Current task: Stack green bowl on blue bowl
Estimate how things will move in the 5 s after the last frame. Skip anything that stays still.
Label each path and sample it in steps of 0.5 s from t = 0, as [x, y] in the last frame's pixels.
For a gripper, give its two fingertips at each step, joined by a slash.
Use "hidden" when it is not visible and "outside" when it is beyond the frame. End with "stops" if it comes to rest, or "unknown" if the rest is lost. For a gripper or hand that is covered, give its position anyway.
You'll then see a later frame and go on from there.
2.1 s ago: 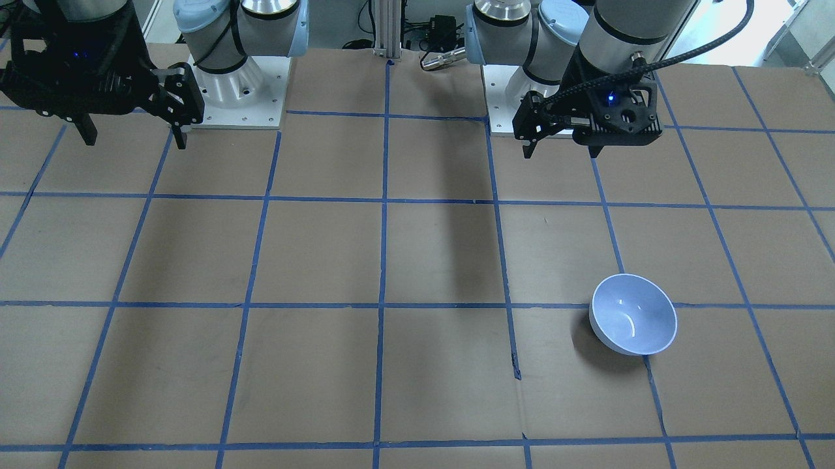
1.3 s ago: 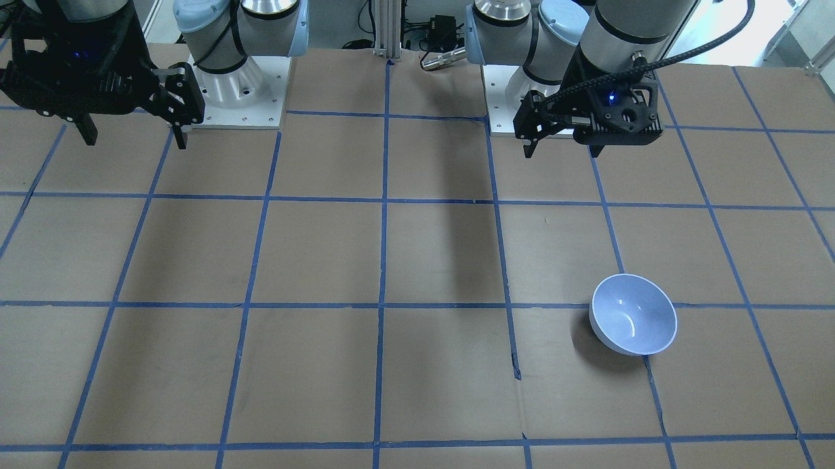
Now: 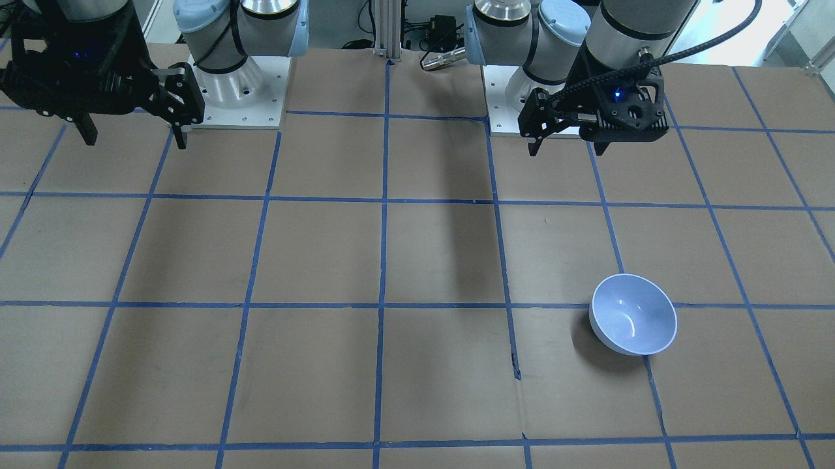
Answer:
robot's left gripper: [594, 152]/[534, 152] [594, 152]/[534, 152] [591, 156]/[532, 156] [606, 169]/[546, 163] [671, 200]/[611, 183] [737, 229]/[678, 205] [797, 260]/[740, 227] outside/[794, 247] outside outside outside

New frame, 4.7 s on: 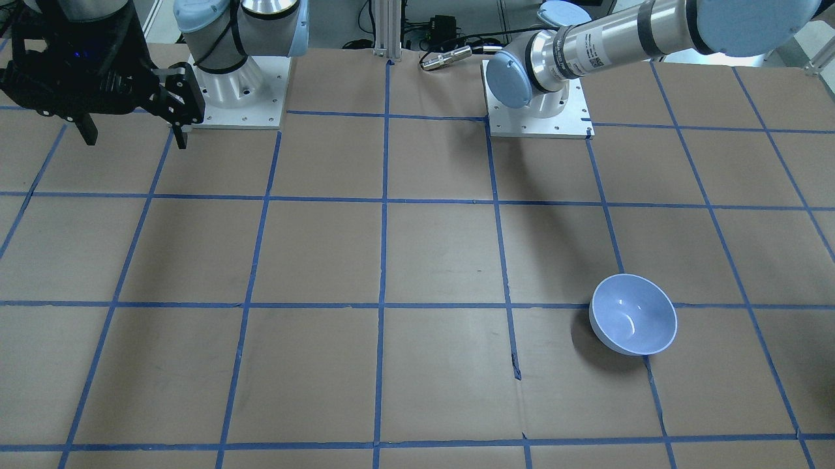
robot's left gripper: outside outside outside outside outside outside outside outside outside outside [802, 319]/[798, 316]

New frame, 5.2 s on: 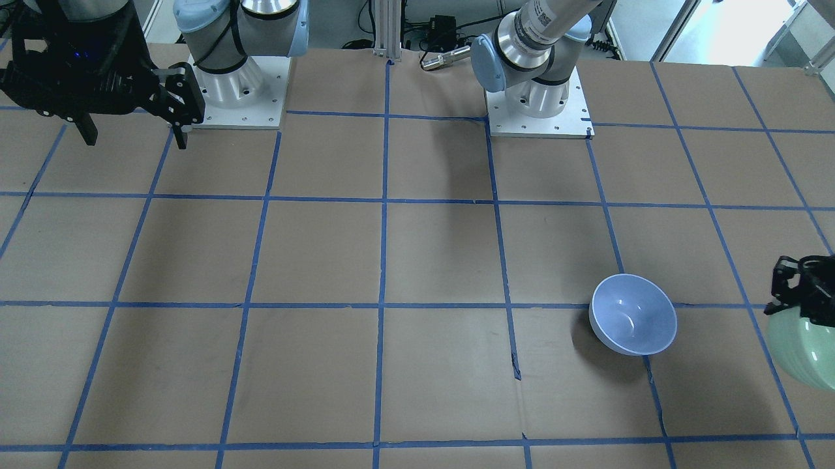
green bowl: [817, 347] [740, 331] [688, 316] [664, 314] [641, 312] stops
robot's left gripper: [772, 315]/[769, 312] [684, 305]/[681, 303] [639, 297]/[636, 295] [620, 290]/[616, 289] [615, 288]/[601, 283] [638, 280]/[587, 263] [637, 242]/[580, 231] [605, 196]/[544, 191] [582, 160]/[520, 156] [585, 152]/[523, 148] [584, 154]/[522, 150]

